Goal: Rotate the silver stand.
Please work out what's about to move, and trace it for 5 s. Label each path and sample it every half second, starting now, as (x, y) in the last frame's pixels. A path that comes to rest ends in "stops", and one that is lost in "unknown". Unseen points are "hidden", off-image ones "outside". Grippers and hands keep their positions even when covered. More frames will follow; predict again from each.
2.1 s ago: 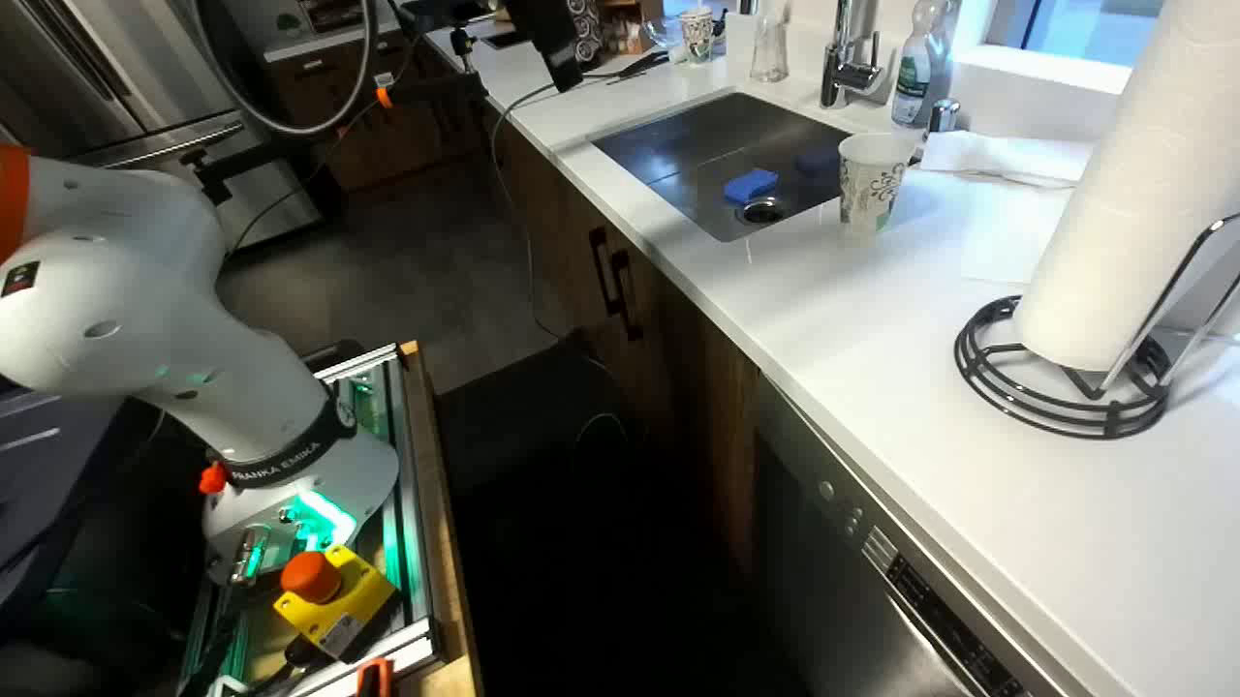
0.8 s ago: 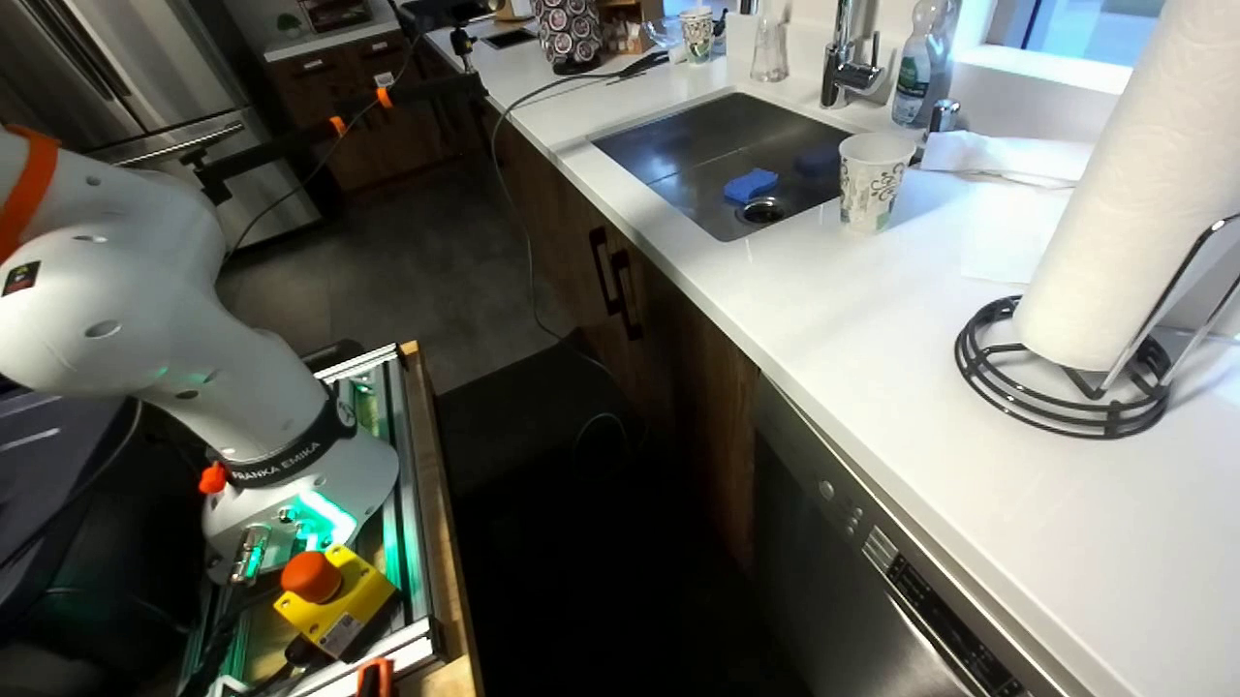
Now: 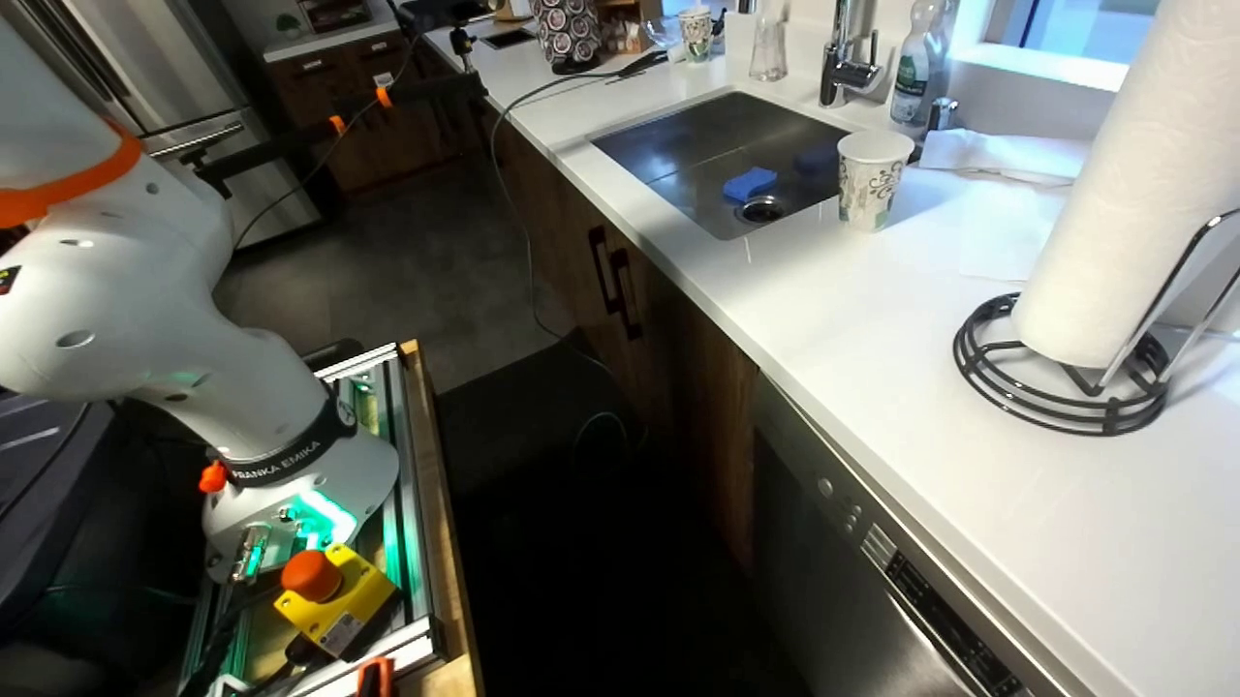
paper towel stand with roll: (1135, 201) (1135, 201) (1135, 201) (1135, 201) (1135, 201) (1135, 201) (1135, 202) (1134, 203) (1115, 199) (1096, 194) (1096, 190)

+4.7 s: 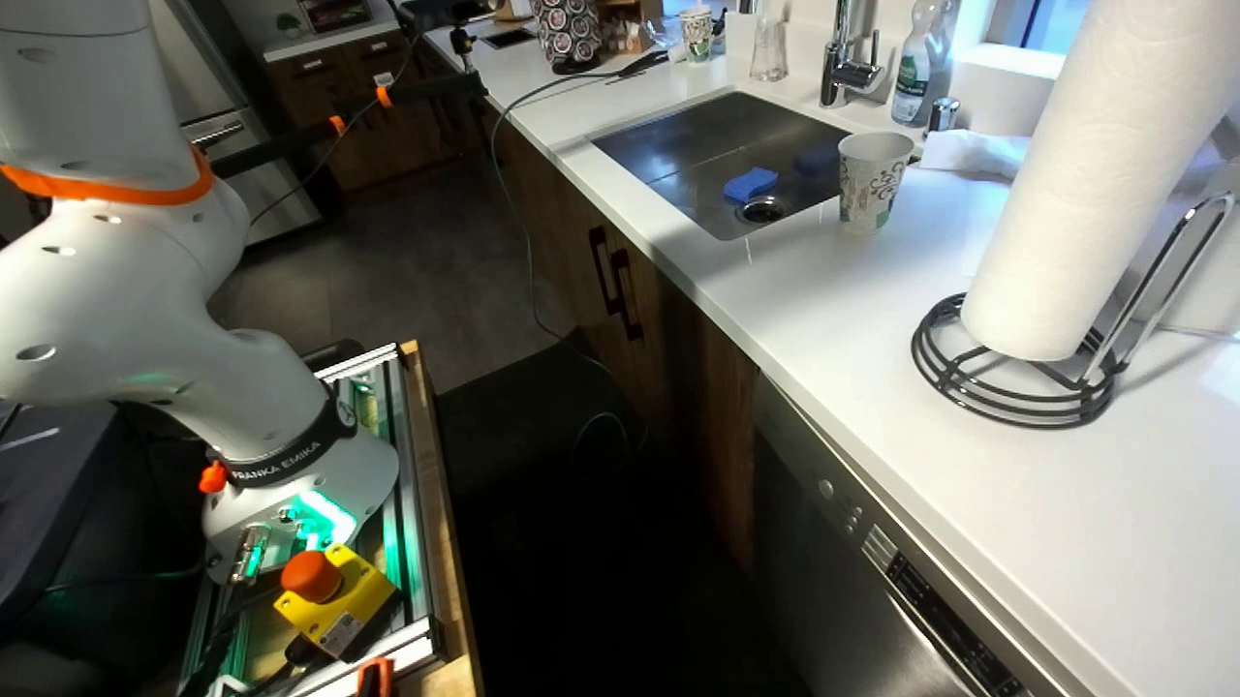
paper towel stand with roll: (1087, 192) (1103, 188) (1084, 179) (1063, 169) (1044, 163) (1026, 166) (1018, 173) stops

